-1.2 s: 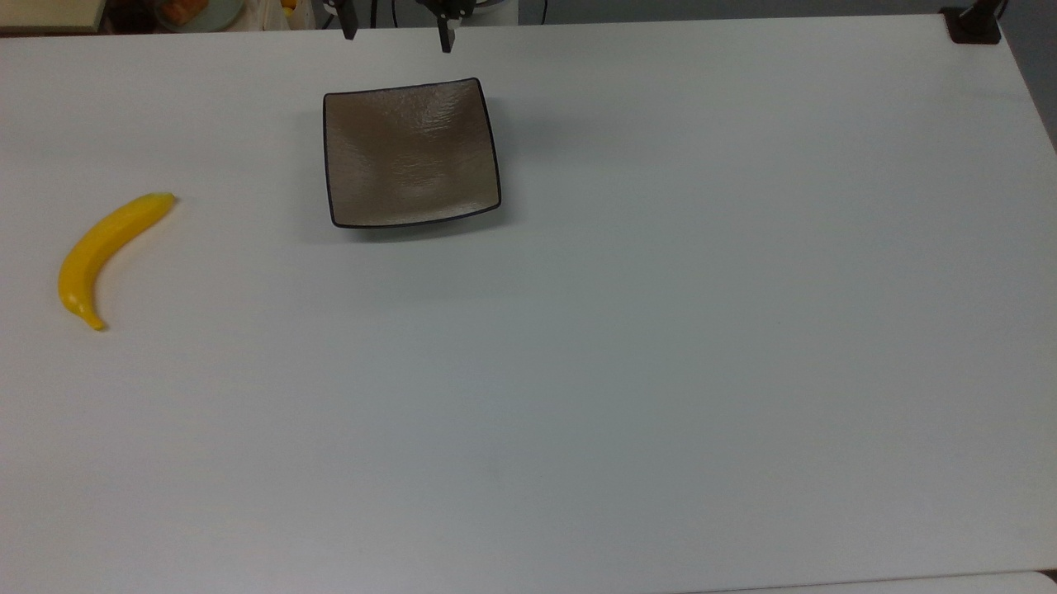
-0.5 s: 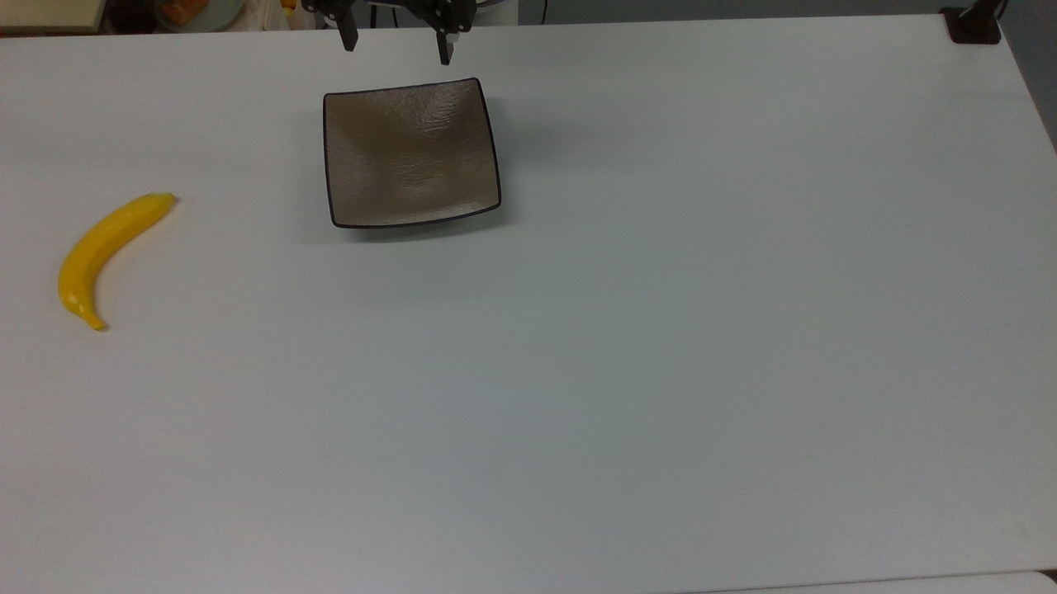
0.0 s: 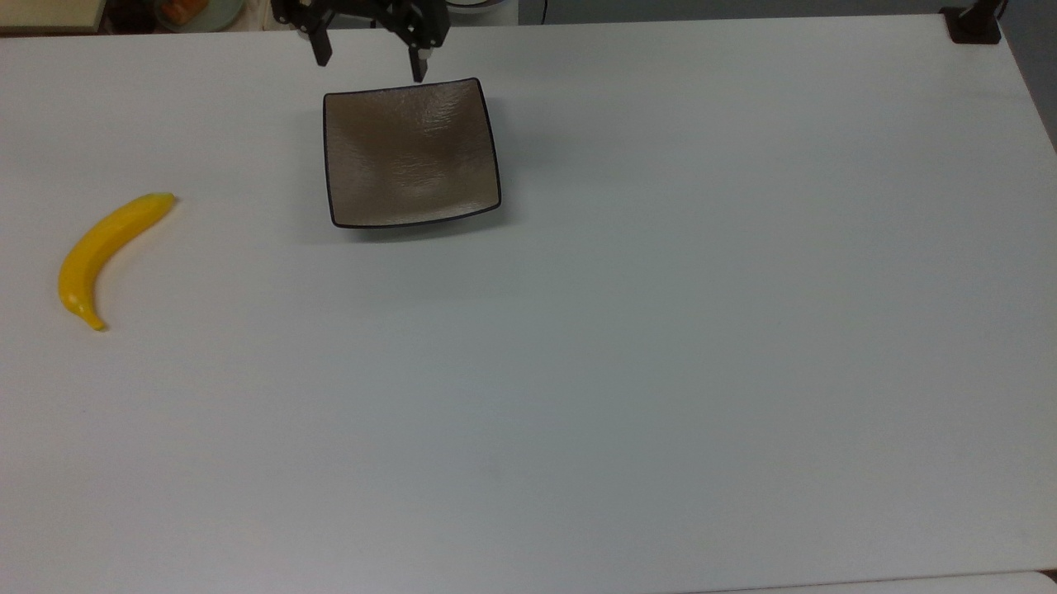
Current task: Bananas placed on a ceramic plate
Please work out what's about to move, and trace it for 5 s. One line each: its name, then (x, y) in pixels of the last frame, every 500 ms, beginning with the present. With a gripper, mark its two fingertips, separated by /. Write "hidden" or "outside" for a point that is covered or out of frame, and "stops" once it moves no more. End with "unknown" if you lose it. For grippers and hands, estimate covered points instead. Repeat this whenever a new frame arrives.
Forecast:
yellow banana: (101, 251) (101, 251) (101, 251) (101, 251) (101, 251) (101, 251) (102, 252) (106, 256) (104, 255) (96, 236) (130, 184)
gripper: (330, 60)/(418, 74) (204, 105)/(285, 129) (92, 164)/(163, 194) (76, 192)/(142, 225) (78, 198)/(140, 230) (77, 225)/(137, 257) (86, 231)/(144, 262) (100, 246)/(125, 260) (100, 247)/(123, 260) (79, 231)/(103, 245) (115, 186)/(144, 198)

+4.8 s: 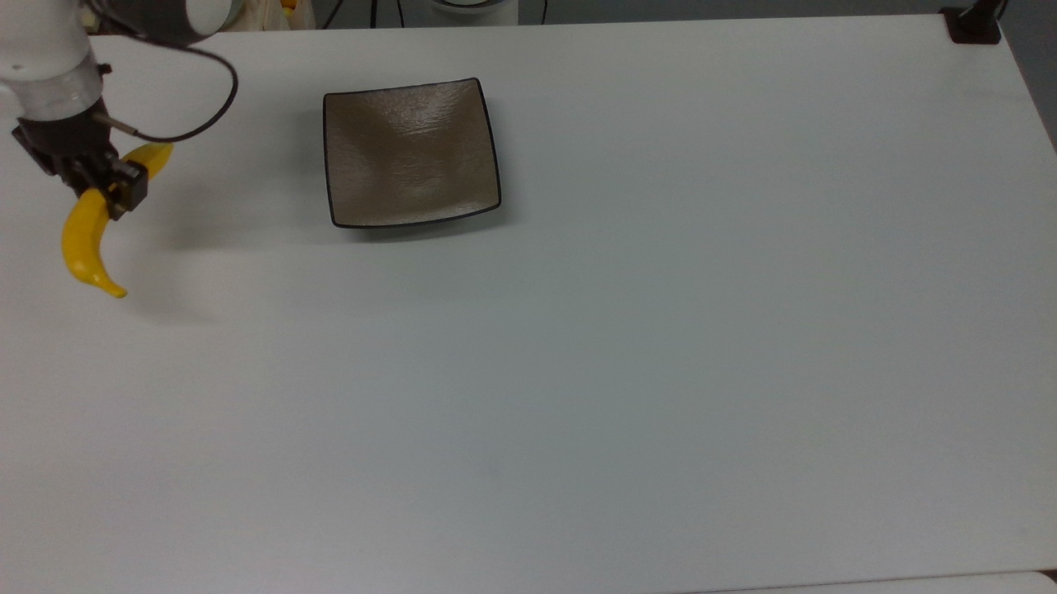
yellow banana: (99, 211) (187, 134) (310, 87) (384, 89) (404, 119) (410, 149) (410, 164) (405, 165) (387, 161) stops
gripper: (91, 204)/(118, 217) (171, 130)/(204, 138) (289, 76)/(326, 77) (353, 77)/(387, 71) (376, 110)/(406, 102) (385, 141)/(412, 134) (384, 157)/(411, 151) (379, 156)/(406, 149) (354, 154)/(420, 139) (343, 124)/(421, 121) (368, 30)/(458, 29)

